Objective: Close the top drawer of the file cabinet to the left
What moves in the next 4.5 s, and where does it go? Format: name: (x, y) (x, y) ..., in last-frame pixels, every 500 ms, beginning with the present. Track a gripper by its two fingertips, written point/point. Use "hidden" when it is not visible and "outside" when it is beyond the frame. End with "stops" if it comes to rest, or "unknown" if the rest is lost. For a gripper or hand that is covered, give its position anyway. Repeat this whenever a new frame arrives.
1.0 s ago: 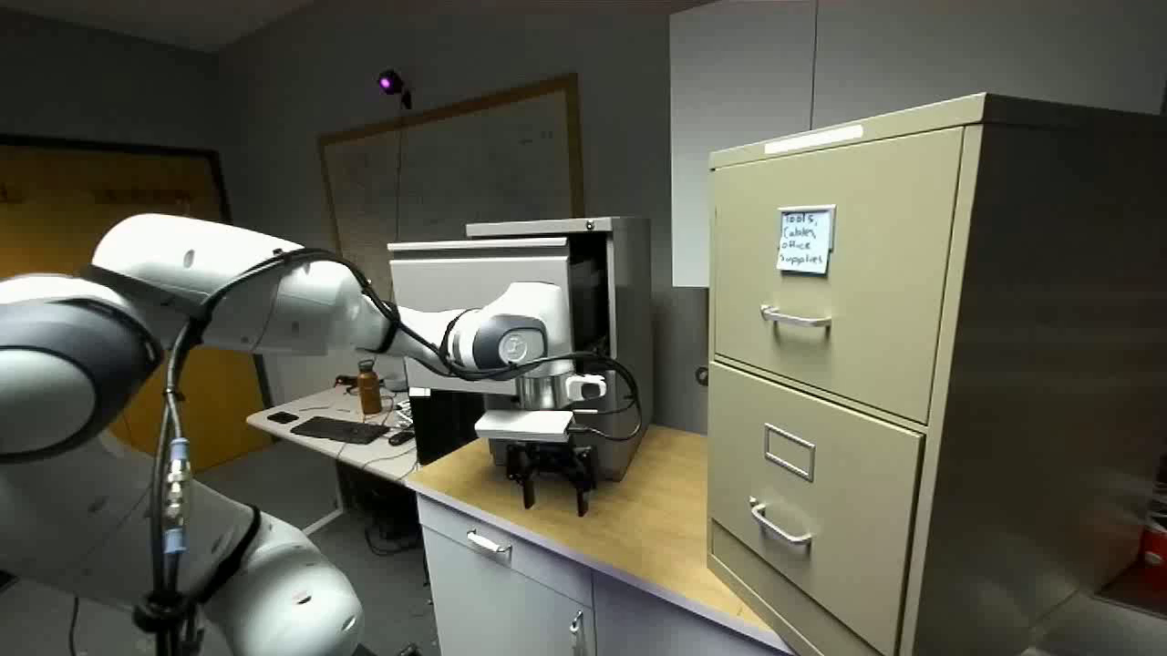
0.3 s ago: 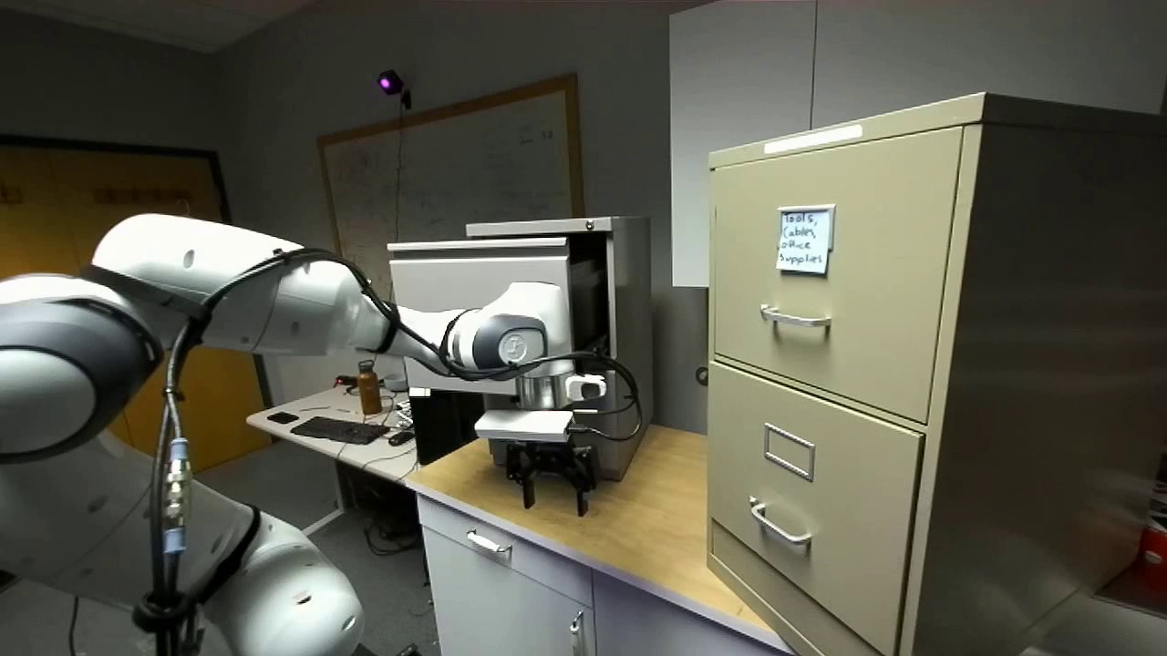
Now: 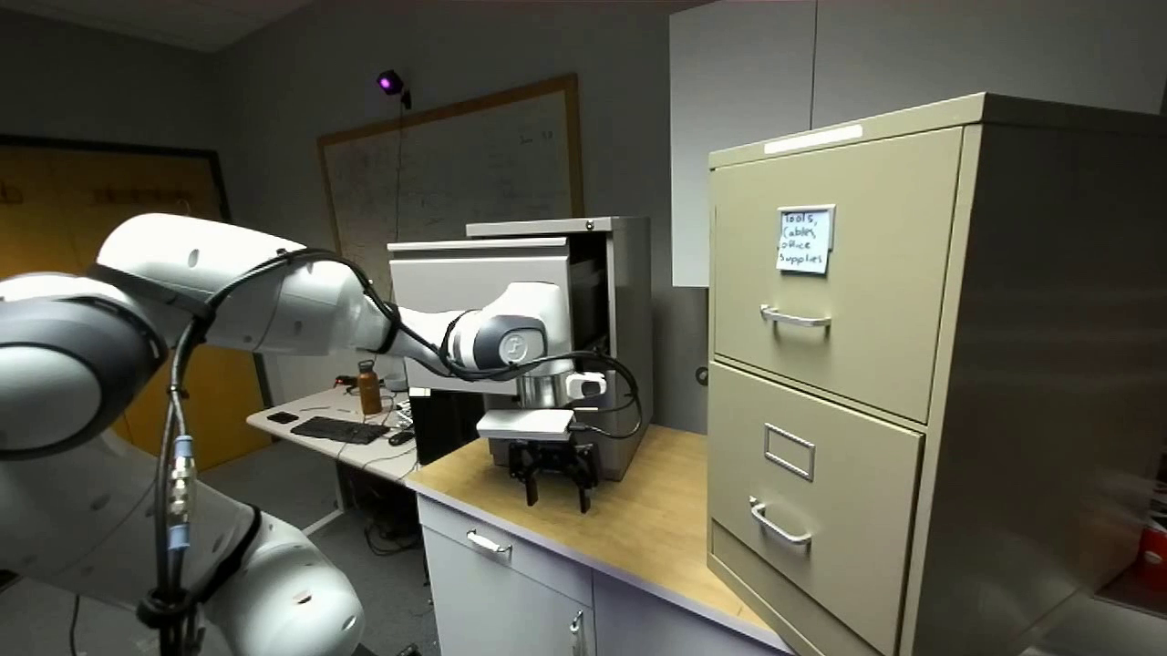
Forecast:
gray file cabinet drawer: (492, 317) (492, 317) (492, 317) (492, 317) (497, 315) (504, 312) (512, 309) (526, 302) (537, 298) (542, 296)
gripper: (585, 509)/(535, 504) (580, 472)/(534, 473) (556, 417)/(537, 419) (531, 358)/(527, 359) (498, 326)/(494, 327) (484, 314)/(480, 315) (496, 303)/(492, 304) (502, 298)/(498, 298) (506, 301)/(503, 301) (508, 308)/(505, 309)

